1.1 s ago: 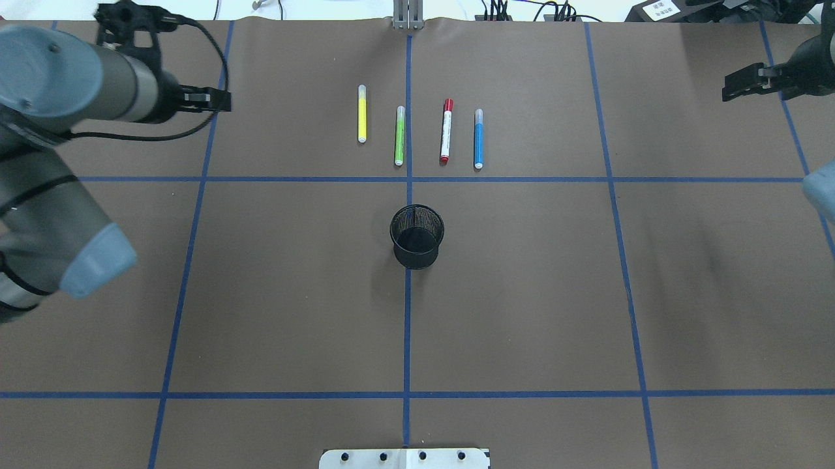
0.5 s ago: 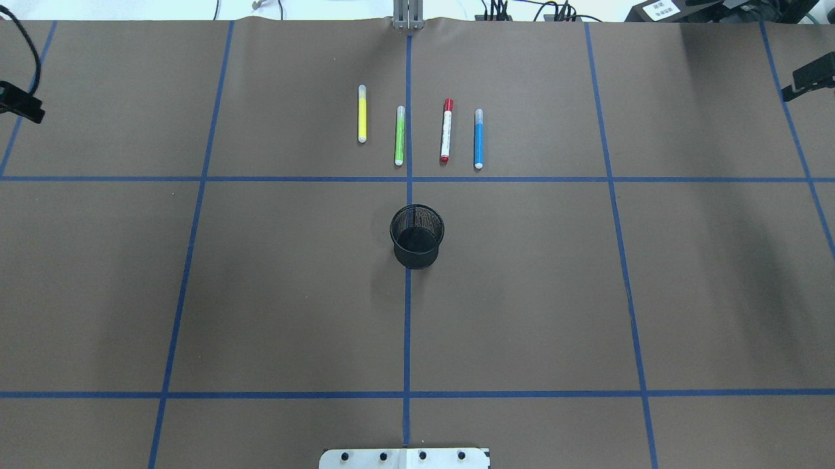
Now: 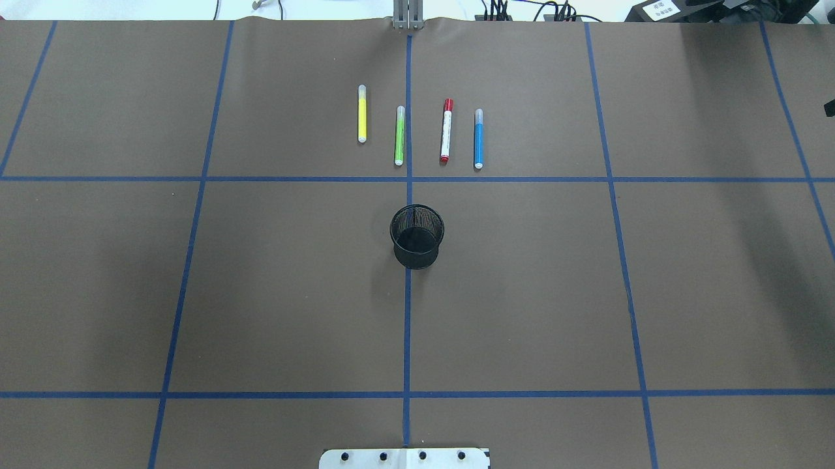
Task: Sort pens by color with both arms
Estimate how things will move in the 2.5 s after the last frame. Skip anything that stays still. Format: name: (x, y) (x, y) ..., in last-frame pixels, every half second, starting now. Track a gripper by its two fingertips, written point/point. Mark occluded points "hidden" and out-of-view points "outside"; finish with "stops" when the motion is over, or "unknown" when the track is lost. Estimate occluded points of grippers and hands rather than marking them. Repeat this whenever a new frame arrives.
robot's right gripper: (827, 113)/outside outside outside outside outside outside

